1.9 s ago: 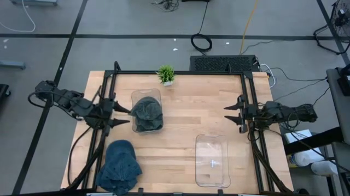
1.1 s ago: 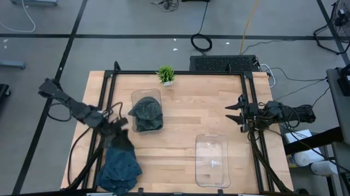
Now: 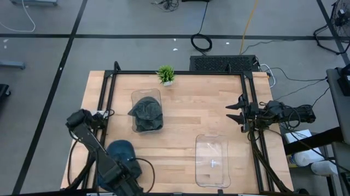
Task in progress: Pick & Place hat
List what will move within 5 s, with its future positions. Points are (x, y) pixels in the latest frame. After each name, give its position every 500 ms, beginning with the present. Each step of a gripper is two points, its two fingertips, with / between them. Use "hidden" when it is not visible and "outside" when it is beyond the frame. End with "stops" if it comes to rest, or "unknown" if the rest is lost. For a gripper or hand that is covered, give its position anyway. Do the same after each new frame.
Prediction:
blue denim cap: (119, 167) (119, 167) (119, 167) (120, 164) (122, 162) (123, 162) (124, 162) (124, 162) (124, 162) (124, 163) (129, 167)
blue denim cap: (119, 169) (119, 169) (119, 169) (120, 166) (121, 164) (122, 163) (123, 163) (123, 163) (123, 163) (123, 164) (128, 168)
robot's left gripper: (118, 173)/(121, 179) (121, 172)/(124, 180) (118, 179)/(119, 186) (117, 171)/(119, 177) (122, 163)/(123, 169) (124, 164)/(124, 167) (125, 168)/(126, 170) (126, 157)/(129, 166) (125, 156)/(126, 164) (125, 158)/(126, 159) (126, 160)/(126, 160)

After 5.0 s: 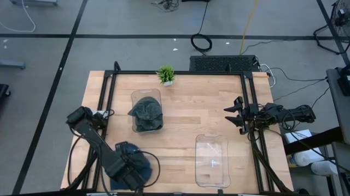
blue denim cap: (129, 167) (136, 168) (137, 167) (137, 167) (137, 167) (137, 167) (138, 163) (154, 147) (168, 130) (174, 118) (178, 116)
blue denim cap: (128, 168) (135, 169) stops
robot's left gripper: (126, 160)/(126, 160) (131, 157)/(132, 160) (133, 162)/(136, 172) (121, 170)/(128, 175) (122, 168)/(129, 173) (124, 170)/(128, 173) (126, 168)/(126, 169) (146, 153)/(146, 153) (160, 136)/(160, 136) (166, 124)/(167, 124) (173, 121)/(173, 121)
robot's right gripper: (225, 117)/(224, 110) (225, 117)/(224, 110) (225, 117)/(224, 110) (225, 117)/(224, 110) (225, 117)/(224, 110) (225, 117)/(224, 110) (225, 117)/(224, 110) (223, 118)/(222, 111) (212, 128)/(212, 120) (196, 129)/(199, 121) (185, 126)/(188, 120)

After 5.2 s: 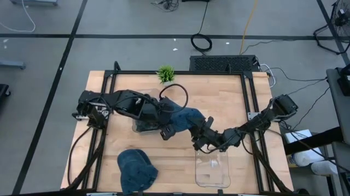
blue denim cap: (179, 117) (185, 120) (199, 123) (206, 120) (215, 127) (218, 136) (216, 147) (213, 156) (213, 156) (212, 154) (212, 153)
robot's left gripper: (173, 122)/(173, 122) (173, 121)/(173, 123) (166, 106)/(169, 111) (157, 112)/(160, 118) (154, 109)/(157, 115) (163, 111)/(166, 116) (167, 111)/(170, 116) stops
robot's right gripper: (184, 122)/(187, 118) (188, 123)/(188, 123) (205, 116)/(205, 116) (217, 111)/(217, 111) (228, 117)/(228, 117) (220, 137)/(220, 137) (224, 149)/(224, 149) (222, 150)/(222, 150) (221, 147)/(221, 147) (221, 146)/(221, 146) (221, 145)/(221, 144)

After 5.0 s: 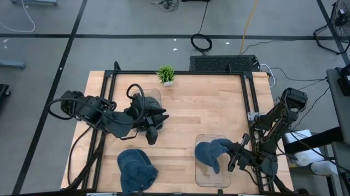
blue denim cap: (212, 152) (214, 157) (214, 157) (220, 158) (214, 157) (213, 168) (212, 170) (215, 171) (214, 169) (213, 169) (213, 167)
robot's right gripper: (220, 145)/(221, 144) (223, 152)/(226, 143) (221, 153)/(226, 139) (225, 149)/(229, 135) (220, 152)/(225, 138) (214, 159)/(215, 145) (218, 172)/(215, 159) (230, 177)/(223, 165) (233, 180)/(223, 167) (231, 191)/(220, 178) (213, 193)/(213, 193)

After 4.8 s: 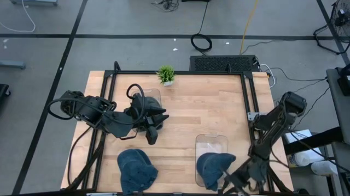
blue denim cap: (213, 168) (213, 164) (213, 160) (212, 156) (213, 156) (213, 157) (214, 157) (214, 157) (213, 156) stops
clear plastic container: (212, 161) (212, 158) (212, 156) (212, 154) (212, 154) stops
robot's right gripper: outside/(219, 195) (203, 171)/(203, 171) (202, 179)/(202, 179) (215, 159)/(215, 159) (222, 150)/(222, 150) (214, 160)/(214, 160) (222, 152)/(222, 152) (231, 162)/(231, 162) (225, 164)/(225, 164) (221, 162)/(221, 162) (219, 167)/(219, 167)

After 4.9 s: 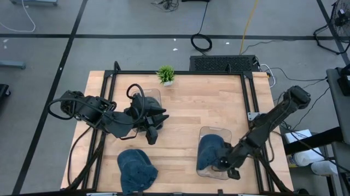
blue denim cap: (212, 154) (212, 157) (213, 160) stops
clear plastic container: (214, 152) (215, 156) (215, 159) stops
robot's left gripper: (167, 111)/(169, 116) (167, 111)/(169, 116) (167, 111)/(169, 116) (167, 111)/(169, 116) (167, 111)/(169, 116) (167, 111)/(169, 116) (167, 111)/(169, 116) (167, 111)/(169, 116) (167, 111)/(169, 116) (167, 110)/(170, 115) (176, 98)/(178, 100)
robot's right gripper: (221, 168)/(221, 168) (210, 143)/(210, 143) (215, 160)/(215, 160) (214, 160)/(214, 160) (211, 161)/(211, 161) (208, 161)/(208, 161) (213, 134)/(213, 134) (212, 110)/(212, 110) (211, 115)/(211, 115) (218, 109)/(218, 109) (222, 115)/(222, 115)

